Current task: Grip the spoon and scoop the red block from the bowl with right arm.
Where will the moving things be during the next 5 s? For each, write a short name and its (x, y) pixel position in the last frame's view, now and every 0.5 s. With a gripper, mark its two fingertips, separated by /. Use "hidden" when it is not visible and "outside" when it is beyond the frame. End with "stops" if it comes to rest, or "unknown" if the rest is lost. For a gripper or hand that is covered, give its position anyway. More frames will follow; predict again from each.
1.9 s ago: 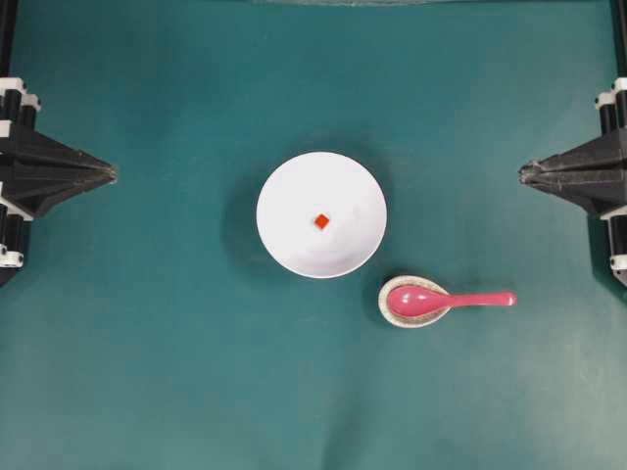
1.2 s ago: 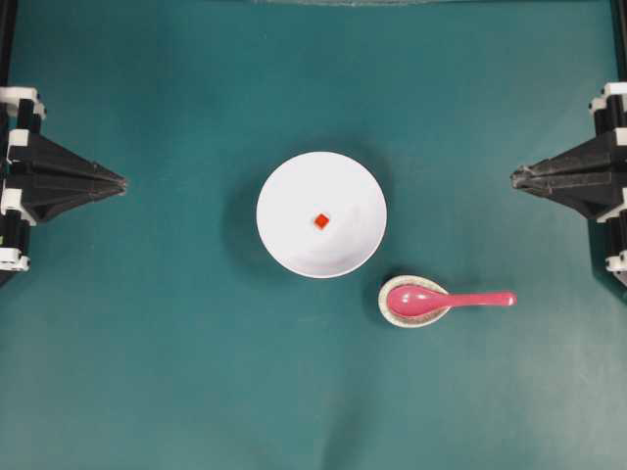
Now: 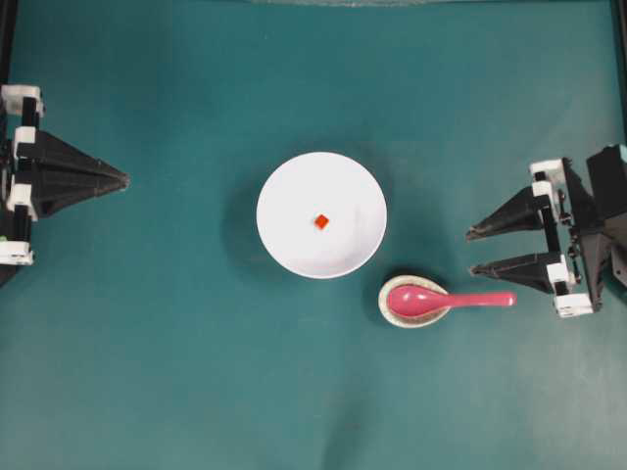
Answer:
pink spoon: (445, 300) (445, 300) (445, 300) (445, 300) (445, 300) (445, 300) (444, 300) (442, 298) (439, 289) (424, 259) (409, 224)
robot's right gripper: (478, 281)/(471, 222) (473, 318)/(464, 263) (472, 328)/(466, 275) (471, 326)/(466, 273) (471, 326)/(465, 275) (470, 325)/(464, 275) (469, 323)/(464, 277) (468, 317)/(464, 282) (464, 304)/(460, 269) (448, 280)/(446, 242) (435, 238)/(434, 199)

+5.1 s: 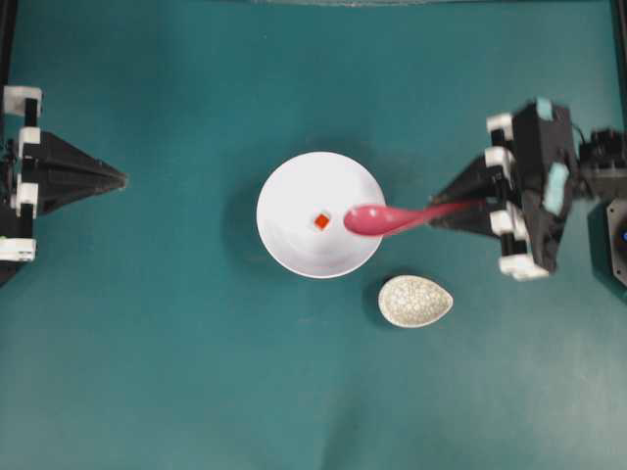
pink spoon: (407, 217) (392, 217) (378, 206) (372, 204) (362, 216) (343, 210) (324, 203) (306, 197) (309, 197) (312, 198) (315, 199)
small red block: (321, 221) (321, 221) (321, 221) (321, 221) (321, 221) (303, 215) (286, 208) (268, 202) stops
robot's right gripper: (433, 230)/(432, 191) (421, 218)/(422, 182) (396, 210)/(399, 175) (383, 209)/(385, 174) (370, 221)/(371, 187) (336, 212)/(338, 178) (321, 208)/(323, 174) (315, 202)/(317, 166) (311, 202)/(313, 166) (324, 206)/(326, 170) (325, 208)/(327, 172)

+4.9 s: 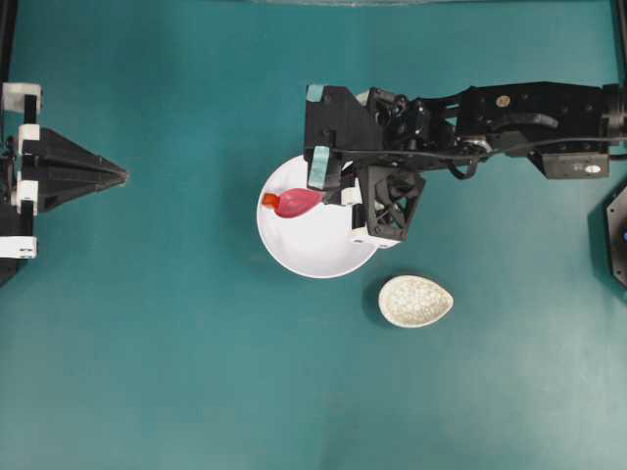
pink spoon: (315, 198) (315, 202) (317, 208) (326, 205) (328, 207) (344, 205) (372, 200) (366, 199) (365, 196) (367, 190) (366, 186)
small red block: (270, 201) (272, 203) (275, 209) (287, 206) (283, 206) (297, 202) (328, 194) (320, 193) (317, 191) (316, 186) (314, 181)
robot's right gripper: (325, 207)/(327, 171) (326, 211)/(328, 175) (326, 218)/(328, 182) (338, 216)/(342, 181) (348, 217)/(352, 180) (359, 220)/(362, 182) (398, 215)/(402, 179) (394, 213)/(398, 176) (389, 215)/(390, 175) (395, 208)/(396, 164) (393, 204)/(394, 160)

